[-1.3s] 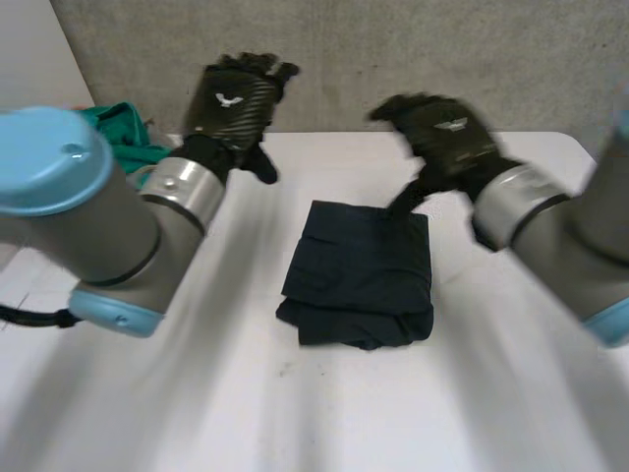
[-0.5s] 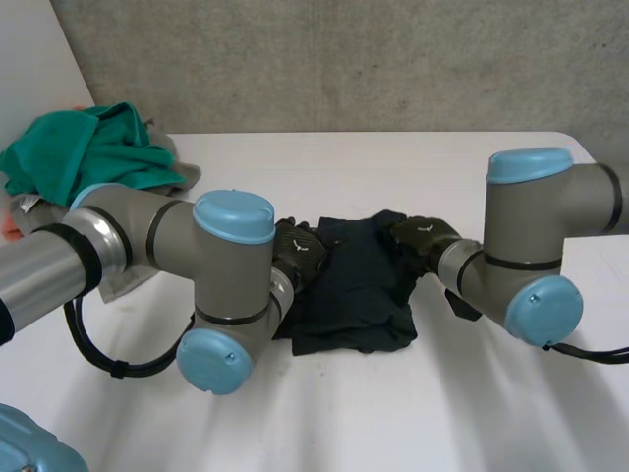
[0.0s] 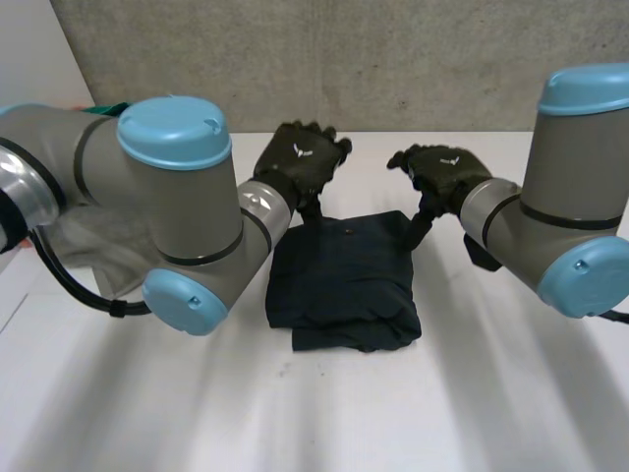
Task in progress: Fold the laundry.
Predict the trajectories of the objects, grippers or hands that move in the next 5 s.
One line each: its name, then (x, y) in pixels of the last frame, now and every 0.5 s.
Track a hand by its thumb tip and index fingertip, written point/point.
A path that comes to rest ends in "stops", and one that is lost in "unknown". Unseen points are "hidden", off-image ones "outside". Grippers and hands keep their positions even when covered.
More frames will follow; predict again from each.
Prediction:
dark folded shorts: (343, 282) (343, 283) (343, 283) (349, 280) (379, 263) (480, 228) (555, 206) (568, 210) stops
green towel: (88, 154) (88, 154) (88, 154) (88, 154) (88, 154) (88, 154) (88, 154) (88, 154) (88, 154) (90, 157) (318, 246)
left robot hand: (314, 224)/(347, 146) (306, 244)/(348, 161) (297, 263)/(348, 176) (289, 279)/(348, 190) (286, 283)/(346, 196) (290, 269)/(349, 181) (293, 256)/(351, 167) (293, 253)/(350, 162) (214, 186)/(241, 86) (97, 163)/(110, 119) (268, 223)/(305, 146)
right robot hand: (409, 245)/(390, 165) (408, 279)/(393, 198) (407, 313)/(396, 231) (409, 328)/(401, 252) (422, 267)/(418, 226) (524, 225)/(518, 178) (595, 202)/(587, 147) outside outside (472, 276)/(431, 190) (505, 265)/(467, 177)

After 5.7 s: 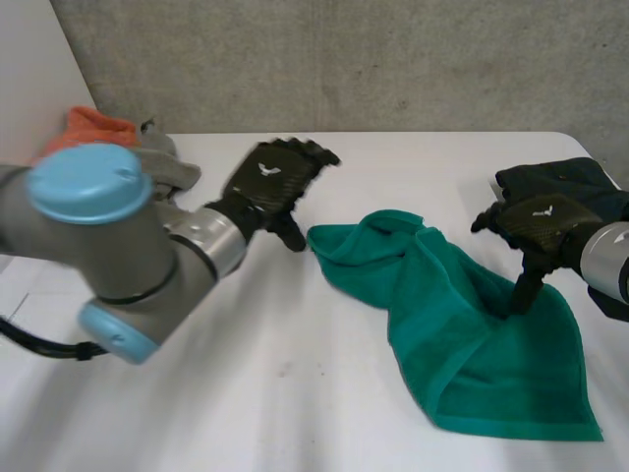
green towel: (462, 326) (462, 326) (442, 280) (339, 187) (329, 253) (329, 285) (331, 290) (332, 289) (334, 288) (336, 278) (313, 293)
left robot hand: (298, 246)/(337, 161) (334, 259)/(371, 197) (314, 167)/(327, 147) (211, 147)/(224, 123) (169, 241)/(181, 221) (203, 210)/(207, 184) (204, 303)/(228, 246) (209, 310)/(233, 264) (214, 317)/(237, 283) (197, 280)/(216, 251) (169, 271)/(187, 246)
right robot hand: (517, 308)/(474, 228) (461, 336)/(434, 261) (466, 221)/(452, 192) (480, 189)/(462, 165) (491, 311)/(454, 275) (468, 218)/(447, 195) (460, 252)/(440, 224) (458, 261)/(438, 233) (457, 270)/(436, 242) (464, 276)/(441, 246) (479, 297)/(454, 246)

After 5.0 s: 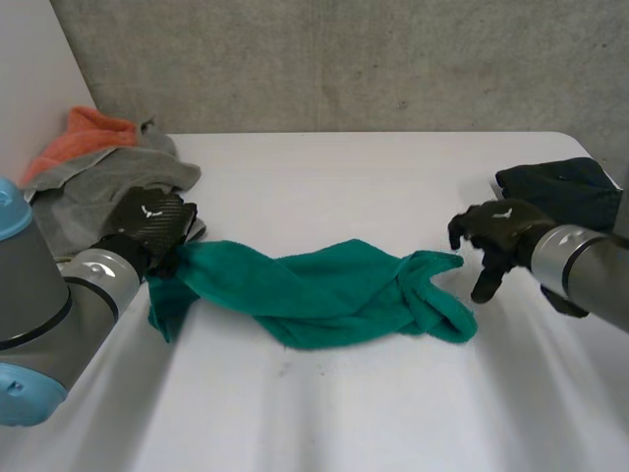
green towel: (313, 293) (313, 297) (326, 86) (337, 204) (334, 261) (332, 265) (332, 266) (349, 290) (339, 177) (339, 203) (339, 229)
left robot hand: (169, 271)/(187, 246) (169, 285)/(192, 251) outside (200, 254)/(213, 226) (205, 287)/(223, 243) (196, 311)/(216, 270) (197, 303)/(211, 280) (147, 323)/(167, 290) (162, 81)/(177, 61) (164, 163)/(179, 141) (166, 246)/(182, 222)
right robot hand: (479, 297)/(454, 246) (453, 287)/(422, 224) outside (469, 273)/(447, 239) (481, 295)/(456, 259) (487, 306)/(461, 271) (487, 313)/(462, 278) (585, 307)/(555, 282) (536, 96)/(518, 67) (526, 189)/(509, 143) (517, 281)/(500, 218)

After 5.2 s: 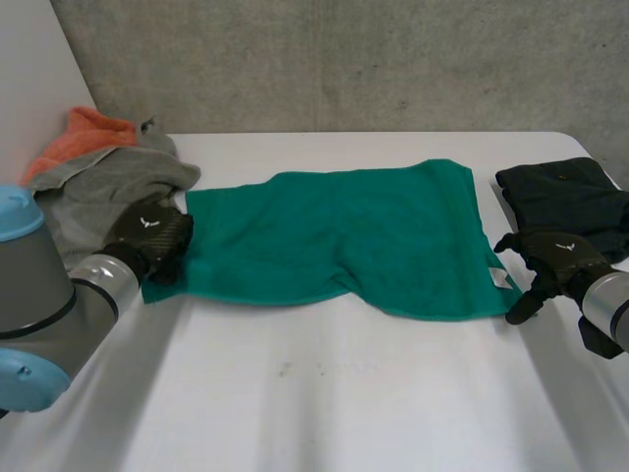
green towel: (339, 239) (340, 240) (341, 242) (337, 250) (344, 252) (351, 253) (355, 270) (357, 297) (359, 324) (367, 295) (369, 281)
left robot hand: (167, 279)/(183, 254) (165, 280)/(181, 254) (162, 281)/(180, 255) (159, 290)/(179, 263) (161, 266)/(177, 240) (162, 241)/(176, 218) (153, 267)/(169, 243) (138, 326)/(158, 301) (123, 385)/(147, 359) (154, 297)/(170, 265) (188, 264)/(205, 209)
right robot hand: (513, 318)/(496, 249) (522, 303)/(505, 256) (530, 289)/(513, 263) (537, 296)/(516, 279) (529, 301)/(506, 274) (521, 306)/(496, 269) (542, 326)/(517, 289) (582, 356)/(558, 324) (622, 386)/(599, 359) (578, 303)/(553, 275) (543, 271)/(510, 227)

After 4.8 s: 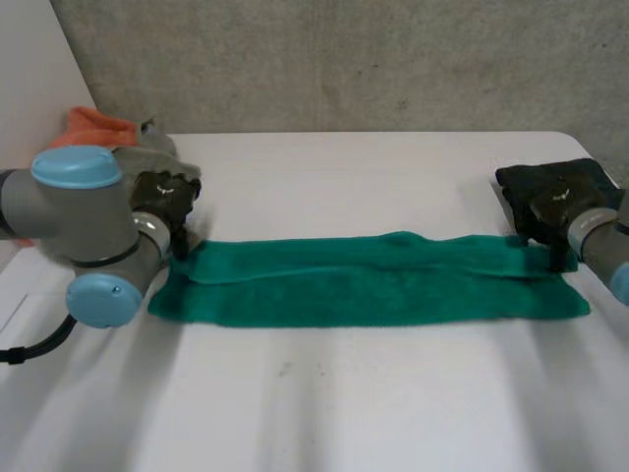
green towel: (369, 281) (369, 281) (371, 272) (371, 272) (366, 272) (462, 293) (378, 294) (364, 296) (350, 298) (344, 299) (337, 300)
left robot hand: (181, 256)/(192, 211) (199, 275)/(224, 206) (197, 189)/(212, 124) (186, 239)/(205, 163) (187, 254)/(204, 174) (177, 252)/(193, 164) (178, 243)/(194, 153) (189, 254)/(205, 165) (201, 265)/(216, 176) (288, 260)/(304, 169) (285, 340)/(303, 267)
right robot hand: (556, 267)/(524, 239) (522, 276)/(489, 209) (514, 216)/(512, 147) (559, 273)/(553, 213) (565, 303)/(549, 270) outside (319, 349)/(270, 317) (317, 352)/(264, 308) (314, 355)/(257, 300) (390, 264)/(369, 172) (379, 323)/(355, 252)

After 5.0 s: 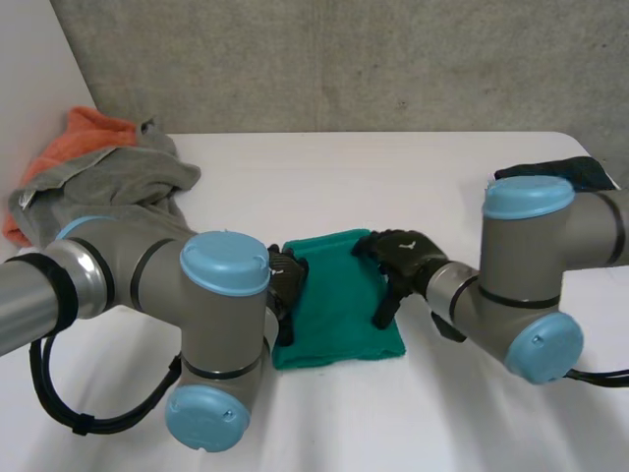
green towel: (337, 300) (337, 300) (336, 300) (384, 228) (509, 168) (582, 159) (584, 175) stops
gray towel: (110, 211) (110, 211) (110, 211) (110, 211) (110, 211) (110, 211) (110, 211) (110, 211) (158, 234) (279, 292) (328, 322)
left robot hand: (285, 340)/(303, 267) (300, 256)/(341, 164) (324, 280)/(380, 183) (306, 259)/(363, 163) (299, 251)/(356, 155) (311, 260)/(372, 163) (310, 256)/(371, 157) (233, 171)/(269, 65) (171, 223)/(207, 156) (303, 313)/(357, 246) (281, 315)/(319, 241)
right robot hand: (379, 323)/(355, 252) (391, 321)/(356, 237) (352, 355)/(324, 292) (404, 238)/(382, 196) (541, 168)/(523, 129) outside outside (568, 103)/(585, 15) (437, 271)/(399, 188) (493, 279)/(464, 195) (474, 287)/(434, 209)

